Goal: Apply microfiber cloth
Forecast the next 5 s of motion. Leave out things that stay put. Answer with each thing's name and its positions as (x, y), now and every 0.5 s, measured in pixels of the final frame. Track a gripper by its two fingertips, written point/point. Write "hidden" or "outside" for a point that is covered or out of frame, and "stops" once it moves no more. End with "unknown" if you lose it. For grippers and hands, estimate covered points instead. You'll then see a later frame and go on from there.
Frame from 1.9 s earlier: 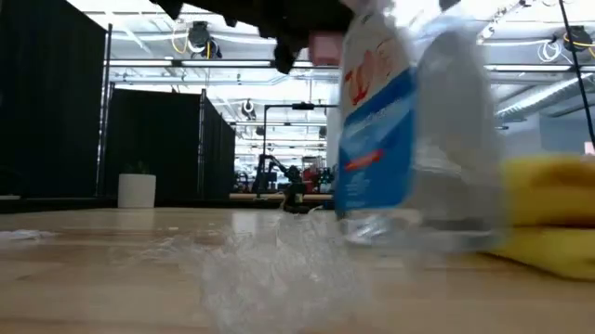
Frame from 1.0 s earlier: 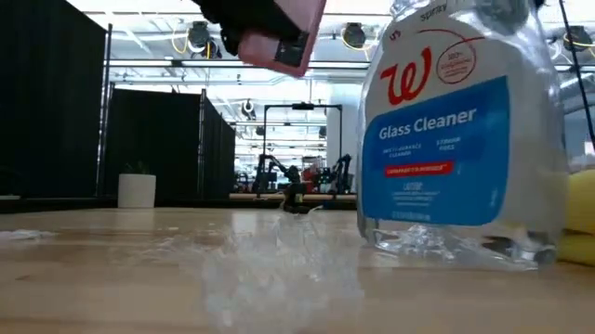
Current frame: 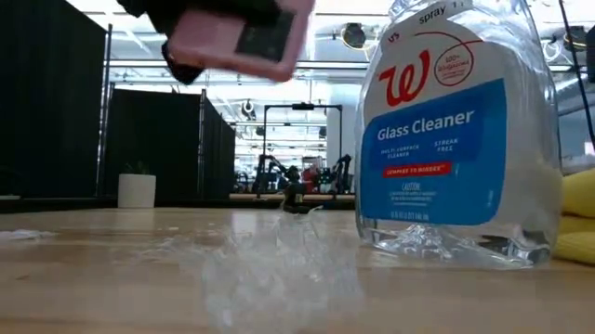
glass cleaner spray bottle: (459, 130) (459, 130) (459, 129) (454, 128) (460, 128) (471, 128) (480, 128) (486, 128) (530, 126) (534, 126) (538, 125)
pink smartphone: (246, 20) (258, 33) (254, 23) (243, 23) (252, 16) (245, 19) (244, 35) (228, 3) hidden hidden hidden
yellow microfiber cloth: (569, 217) hidden (349, 2) hidden hidden hidden (377, 5) hidden hidden hidden (437, 20)
left gripper: (279, 13)/(275, 0) (303, 18)/(295, 2) (303, 6)/(296, 0) (294, 3)/(288, 0) outside (288, 2)/(282, 0) (299, 13)/(293, 0) outside outside outside outside

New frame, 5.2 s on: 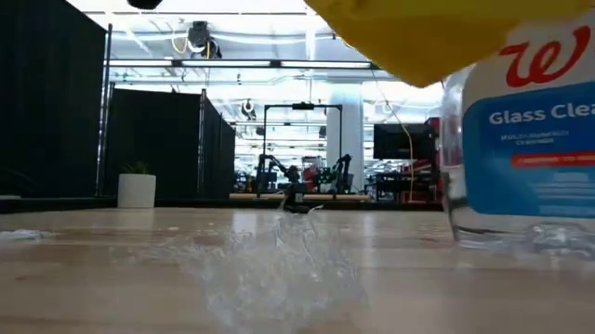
pink smartphone: hidden hidden hidden hidden (302, 116) (298, 139) (294, 162) (291, 175) (296, 209) (298, 215) (300, 215)
yellow microfiber cloth: (437, 20) (398, 7) hidden hidden (488, 54) (501, 54) (513, 54) (509, 60) (511, 64) hidden hidden
left gripper: outside outside outside outside (299, 173)/(303, 161) (288, 190)/(293, 181) (276, 208)/(283, 200) (268, 211)/(279, 204) (272, 215)/(277, 206) (275, 214)/(278, 208) (276, 211)/(280, 208)

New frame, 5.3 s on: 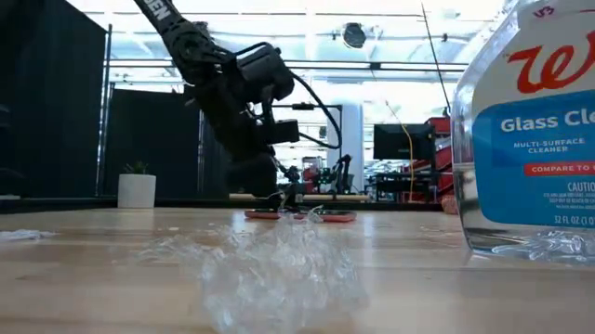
pink smartphone: (300, 215) (302, 215) (307, 216) (312, 216) (313, 217) (315, 217) (317, 217) stops
yellow microfiber cloth: hidden hidden (440, 31) (387, 131) (333, 182) (369, 191) (372, 182) (360, 170) (350, 162) (347, 173) (344, 184)
left gripper: (277, 210)/(281, 209) (281, 210)/(285, 209) (287, 210)/(291, 209) (290, 211)/(294, 210) stops
right gripper: outside outside (423, 33)/(430, 30) (369, 128)/(374, 125) (316, 187)/(323, 184) (359, 200)/(365, 197) (362, 186)/(367, 183) (349, 167)/(354, 164) (338, 156)/(343, 153) (335, 174)/(340, 171) (332, 192)/(337, 189)

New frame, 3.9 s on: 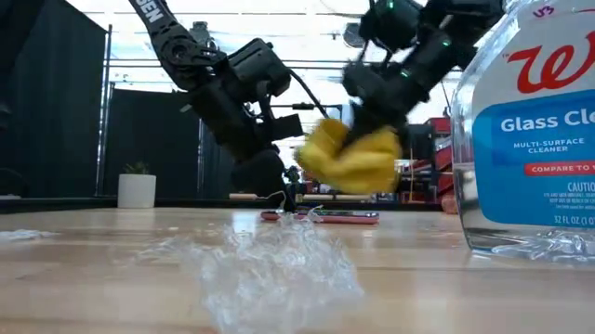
pink smartphone: (320, 216) (320, 216) (321, 217) (322, 217) (323, 217) (323, 218) (319, 217) (314, 216) (313, 216) (311, 216) (303, 215)
yellow microfiber cloth: (351, 160) (348, 171) (345, 182) (352, 192) (340, 190) (328, 190) (357, 180) (385, 173) (378, 197) (386, 159) (399, 128)
left gripper: (291, 212)/(295, 211) (291, 212)/(295, 211) (292, 212)/(295, 211) (292, 212)/(296, 211) (292, 212)/(296, 211) (293, 212)/(297, 211) (293, 198)/(297, 196) (288, 187)/(293, 185) (272, 212)/(277, 210) (268, 181)/(272, 179) (257, 125)/(260, 122)
right gripper: (338, 152)/(344, 149) (335, 170)/(341, 167) (332, 189)/(338, 185) (340, 203)/(346, 199) (324, 200)/(330, 197) (314, 195)/(321, 192) (342, 182)/(349, 179) (366, 180)/(372, 176) (365, 213)/(372, 209) (373, 168)/(379, 165) (388, 98)/(393, 90)

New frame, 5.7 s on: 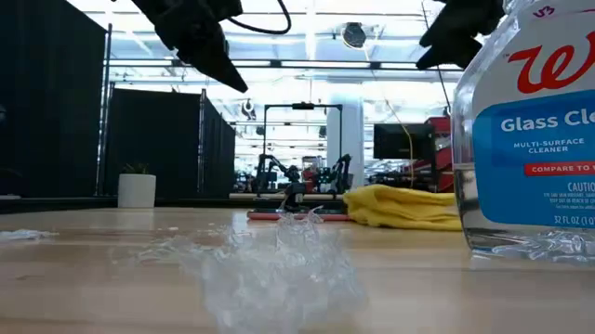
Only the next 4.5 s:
left gripper: (244, 93)/(247, 89) (237, 94)/(242, 89) (232, 103)/(237, 99) (200, 90)/(205, 85) (163, 97)/(169, 92) (148, 87)/(152, 81) stops
right gripper: (416, 66)/(420, 43) (461, 57)/(440, 33) (488, 59)/(455, 47) outside outside outside outside outside outside outside

